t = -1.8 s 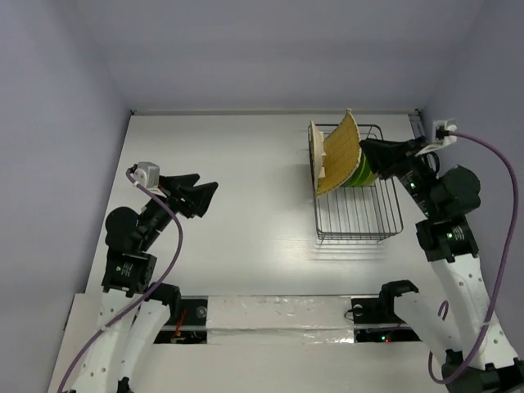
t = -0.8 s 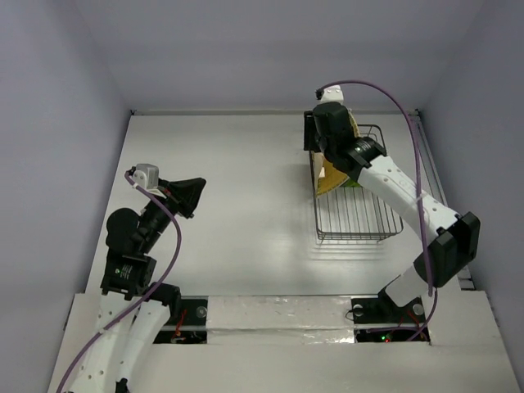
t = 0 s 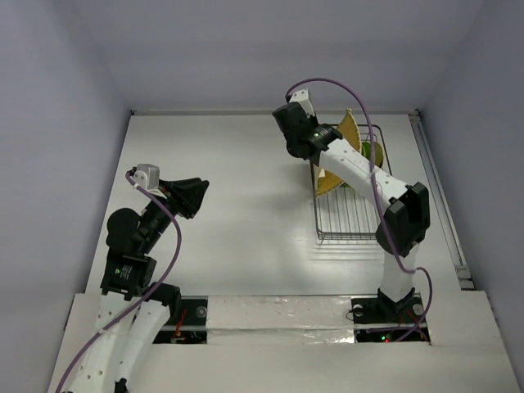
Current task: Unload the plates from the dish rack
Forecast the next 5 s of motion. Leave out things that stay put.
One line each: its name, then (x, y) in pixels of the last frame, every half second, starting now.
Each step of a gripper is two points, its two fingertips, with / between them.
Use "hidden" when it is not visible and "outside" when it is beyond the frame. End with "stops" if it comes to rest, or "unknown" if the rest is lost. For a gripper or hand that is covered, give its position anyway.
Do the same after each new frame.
fan-shaped bamboo plate: (318, 156) (315, 149) (310, 124) (256, 132) (202, 158) (195, 170) stops
right gripper: (307, 154)/(318, 152) (309, 150)/(314, 149) (311, 131)/(314, 130) (270, 135)/(271, 131) (224, 154)/(222, 149) (220, 165)/(215, 160) (230, 160)/(218, 153) (282, 149)/(272, 141) (342, 145)/(344, 142) (351, 150)/(363, 154) (353, 153)/(361, 155)

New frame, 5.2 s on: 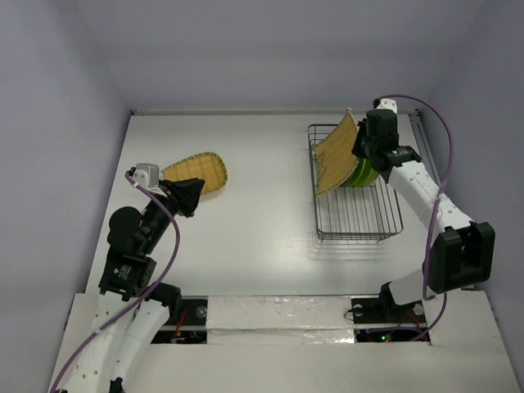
square bamboo plate: (337, 154) (347, 132) (339, 108) (227, 155) (201, 155) (201, 162) (206, 169) stops
right gripper: (354, 152)/(359, 154) (363, 136)/(368, 138) (359, 105)/(362, 102) (248, 142)/(246, 139) (228, 147)/(227, 144) (227, 154)/(225, 151) (239, 170)/(224, 160) (247, 159)/(230, 151) (307, 144)/(302, 136) (348, 156)/(356, 156) (351, 155)/(359, 156)

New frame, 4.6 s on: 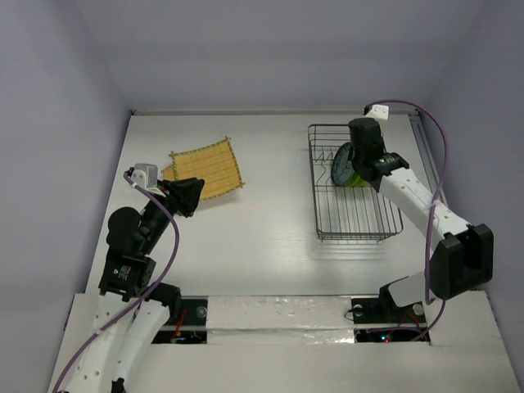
blue patterned plate: (344, 164) (347, 159) (350, 154) (327, 166) (282, 199) (238, 231) stops
green plate: (354, 164) (353, 163) (353, 163) (353, 163) (353, 163) (353, 163) (353, 163) (353, 163) (353, 163) (353, 163) (314, 183)
right gripper: (350, 157)/(359, 158) (352, 155)/(359, 156) (354, 153)/(359, 154) (334, 165)/(336, 165) (295, 192)/(295, 191) (256, 220)/(254, 217) (281, 203)/(277, 199) (315, 180)/(312, 176) (351, 165)/(360, 166) (354, 160)/(359, 161) (322, 179)/(324, 178)

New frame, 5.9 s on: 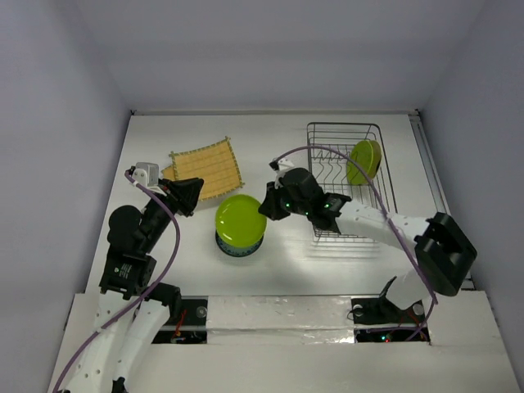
green plate: (241, 221) (238, 228) (238, 231) stops
green plate: (360, 162) (360, 162) (360, 162) (360, 162) (360, 162) (360, 162) (365, 154) (339, 140) (256, 200) (228, 229) (236, 232)
right gripper: (261, 213)/(259, 210) (272, 210)/(270, 207) (290, 202)/(286, 199) (321, 184)/(316, 181) (353, 162)/(358, 163) (365, 156)/(371, 157) (369, 153)/(373, 154) (352, 149)/(355, 148) (276, 192)/(274, 189) (247, 219)/(245, 215) (256, 224)/(253, 221)

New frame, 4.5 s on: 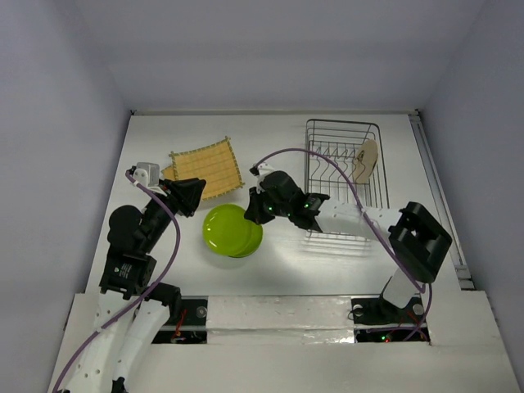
green plate: (228, 229) (236, 232) stops
beige plate with dark patch: (365, 161) (365, 161) (365, 161) (365, 161) (365, 161) (365, 161) (366, 159) (368, 139) (315, 159) (248, 211) (236, 229)
right gripper: (246, 219)/(245, 215) (256, 224)/(253, 221) (272, 221)/(266, 211) (314, 196)/(313, 189) (363, 168)/(372, 169) (364, 162)/(372, 163) (367, 159)/(371, 160) (374, 150)/(378, 151) (329, 169)/(330, 165) (268, 208)/(266, 204) (257, 221)/(255, 217)

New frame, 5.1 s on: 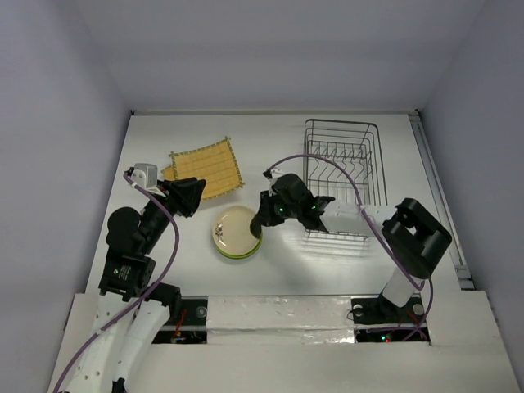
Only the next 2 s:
right gripper: (258, 223)/(255, 219) (269, 222)/(257, 214) (310, 196)/(308, 187) (367, 166)/(391, 170) (372, 170)/(398, 179)

